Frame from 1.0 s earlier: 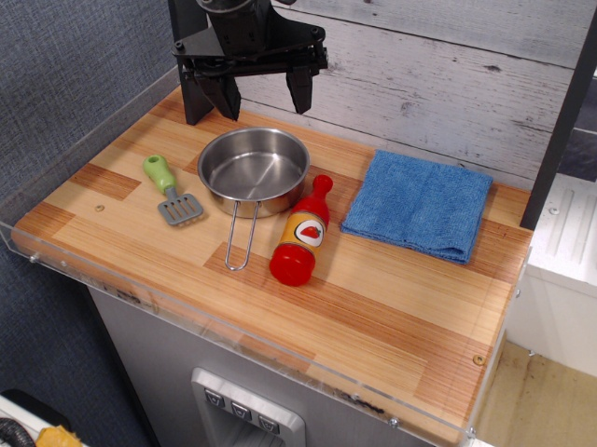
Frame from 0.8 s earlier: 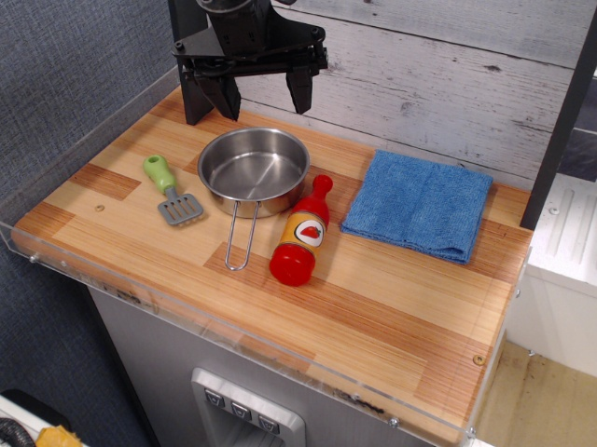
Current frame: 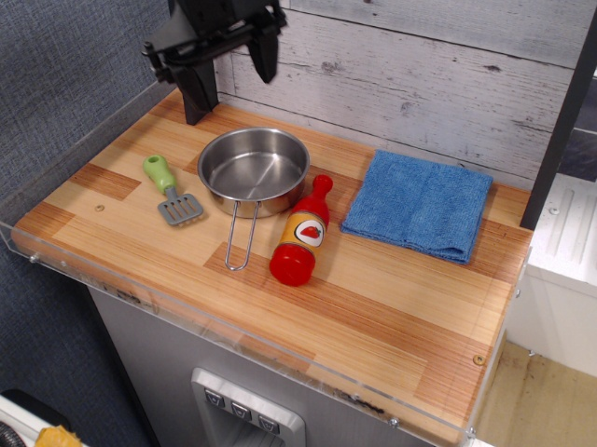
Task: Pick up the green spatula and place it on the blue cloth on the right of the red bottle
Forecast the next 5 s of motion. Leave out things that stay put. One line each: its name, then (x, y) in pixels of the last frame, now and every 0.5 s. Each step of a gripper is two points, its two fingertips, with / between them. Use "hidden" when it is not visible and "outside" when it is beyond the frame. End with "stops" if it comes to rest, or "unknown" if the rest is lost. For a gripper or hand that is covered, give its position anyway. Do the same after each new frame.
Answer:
green-handled spatula: (173, 192) (173, 192) (173, 192) (173, 192) (173, 192) (178, 189) (177, 186) (204, 107) (252, 71) (301, 103) (357, 151)
black robot gripper: (203, 111)/(268, 81) (174, 126)/(230, 95) (150, 160)/(200, 130) (136, 189)/(189, 164) (133, 208)/(188, 187) (158, 193)/(188, 183) (159, 191)/(188, 183) (188, 111)/(218, 105) (241, 72)/(271, 70) (292, 102)/(322, 102) (349, 149)/(381, 150)

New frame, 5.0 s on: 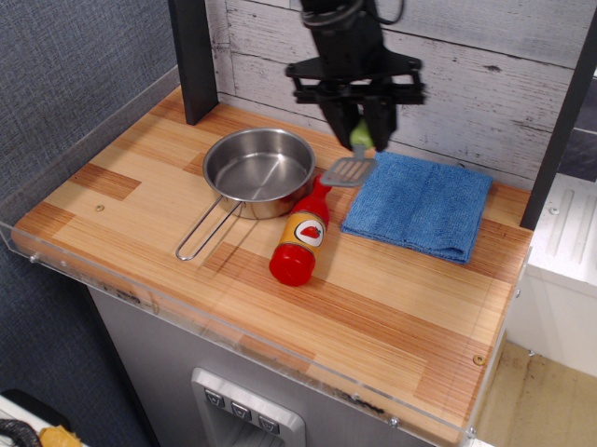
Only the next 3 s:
green-handled spatula: (357, 151) (360, 191) (370, 219) (374, 224) (378, 229) (368, 229) (363, 228)
black robot gripper: (349, 149)/(381, 150) (352, 186)/(384, 189) (361, 212)/(392, 215) (361, 217)/(408, 222) (361, 223)/(424, 229) (338, 174)/(402, 178) (307, 95)/(377, 93)

